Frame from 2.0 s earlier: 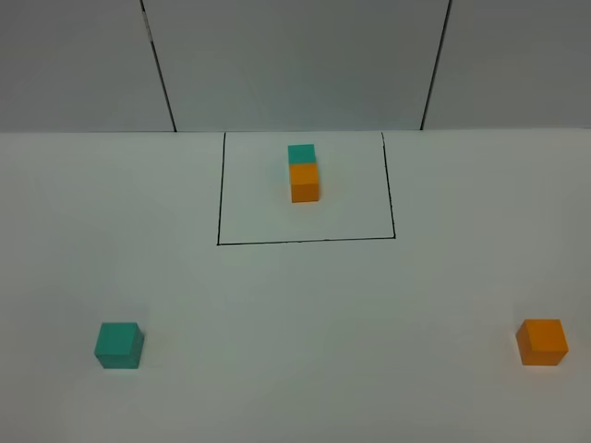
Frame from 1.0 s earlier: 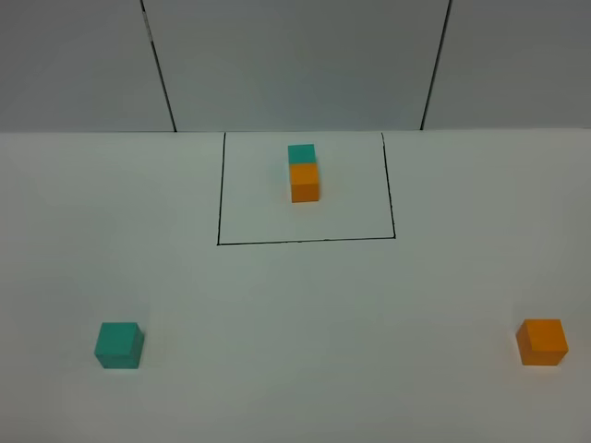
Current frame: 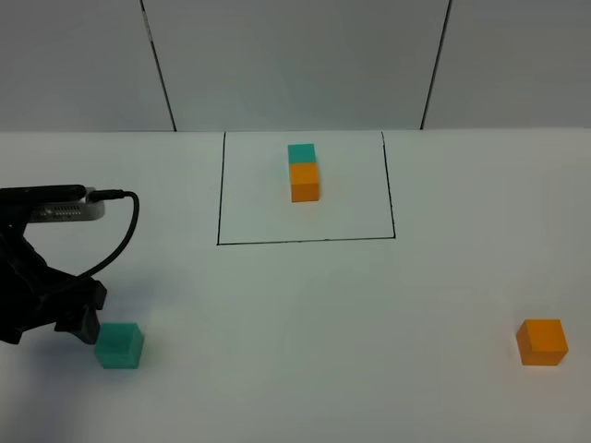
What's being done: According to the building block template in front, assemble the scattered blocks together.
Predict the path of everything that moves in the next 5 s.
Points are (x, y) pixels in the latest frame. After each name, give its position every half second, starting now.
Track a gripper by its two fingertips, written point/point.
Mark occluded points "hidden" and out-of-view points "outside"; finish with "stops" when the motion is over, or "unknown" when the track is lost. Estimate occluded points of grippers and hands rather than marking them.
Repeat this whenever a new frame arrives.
teal cube: (119, 345) (119, 345) (117, 345) (113, 345) (109, 344) (146, 277) (250, 227) (283, 260) (284, 270) stops
left gripper: (14, 342)/(92, 342) (57, 345)/(131, 346) (68, 351)/(135, 351) (79, 360)/(132, 360) (90, 368)/(129, 368) (155, 308)/(147, 276) (242, 265)/(249, 227) (272, 291)/(280, 254) (272, 300)/(280, 262) (275, 302)/(282, 259) (274, 283)/(284, 226)

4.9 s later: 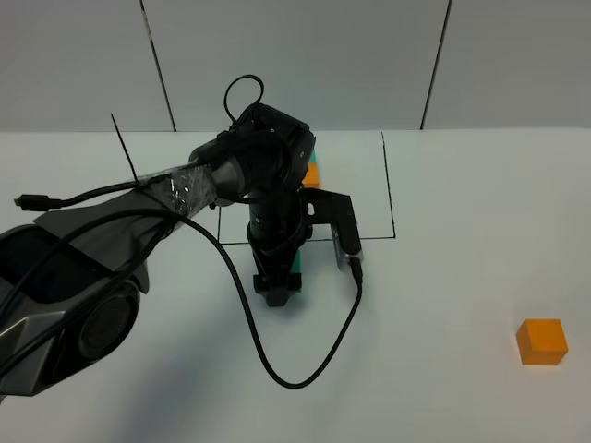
left gripper: (276, 305)/(284, 242) (265, 211)/(284, 174) (121, 177)/(129, 135) outside outside outside outside outside outside outside outside

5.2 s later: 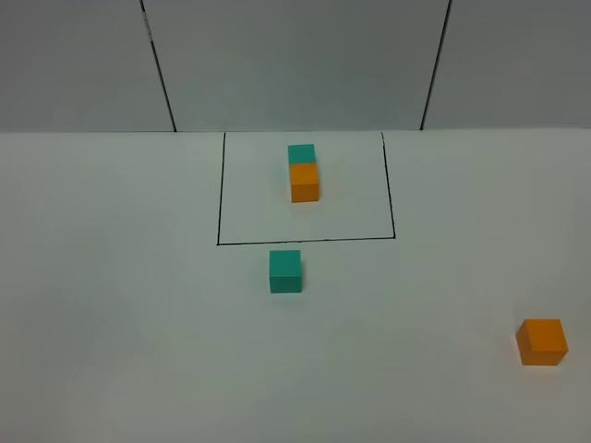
orange cube: (542, 341) (542, 341) (542, 341) (542, 341) (542, 341) (542, 341) (541, 341) (493, 297) (426, 269) (365, 266) (340, 264)
right gripper: outside outside outside (537, 349)/(589, 351) (517, 343)/(587, 344) (503, 344)/(581, 345) (512, 354)/(568, 355) (479, 323)/(502, 302) (423, 299)/(428, 263) (373, 293)/(368, 257) (351, 295)/(345, 257)

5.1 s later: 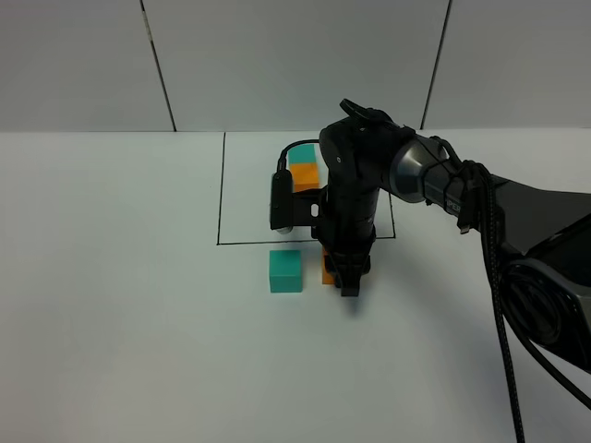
orange cube: (338, 264) (333, 267) (325, 269) (320, 270) stops
right gripper: (349, 295)/(343, 258) (345, 298)/(339, 259) (338, 300)/(332, 261) (334, 301)/(328, 261) (333, 301)/(326, 261) (333, 301)/(326, 261) (328, 305)/(323, 256) (324, 270)/(319, 222) (370, 178)/(363, 140) (438, 141)/(433, 100) (465, 198)/(467, 160)

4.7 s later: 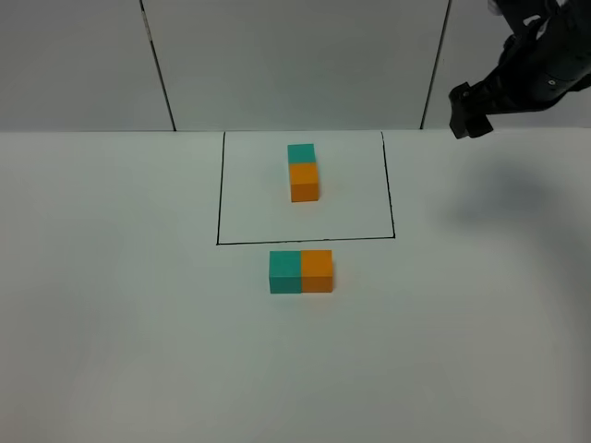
orange cube: (317, 271) (317, 271) (317, 271) (317, 271) (317, 271) (317, 271) (316, 273) (316, 267) (316, 264) (312, 282) (306, 297)
right gripper: (458, 138)/(454, 97) (468, 229)/(473, 193) (463, 247)/(467, 211) (392, 269)/(395, 222) (322, 291)/(322, 232) (303, 304)/(302, 243) (304, 309)/(304, 255) (298, 290)/(315, 255) (294, 271)/(331, 257) (292, 287)/(330, 284) (286, 302)/(325, 299)

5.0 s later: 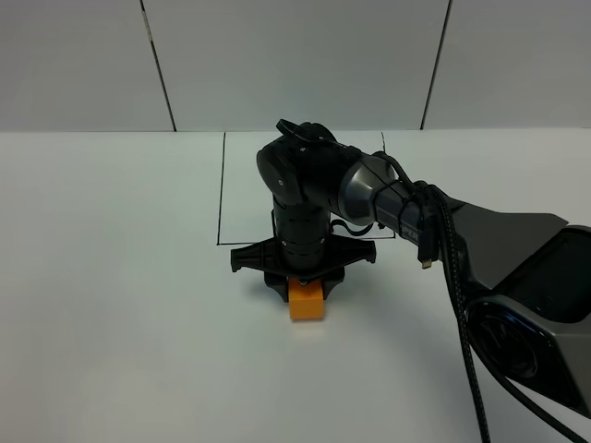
right gripper: (286, 302)/(325, 299) (276, 305)/(330, 300) (264, 304)/(340, 295) (267, 286)/(348, 271) (318, 249)/(399, 234) (401, 215)/(480, 208) (456, 193)/(538, 190) (496, 197)/(584, 194) outside outside outside

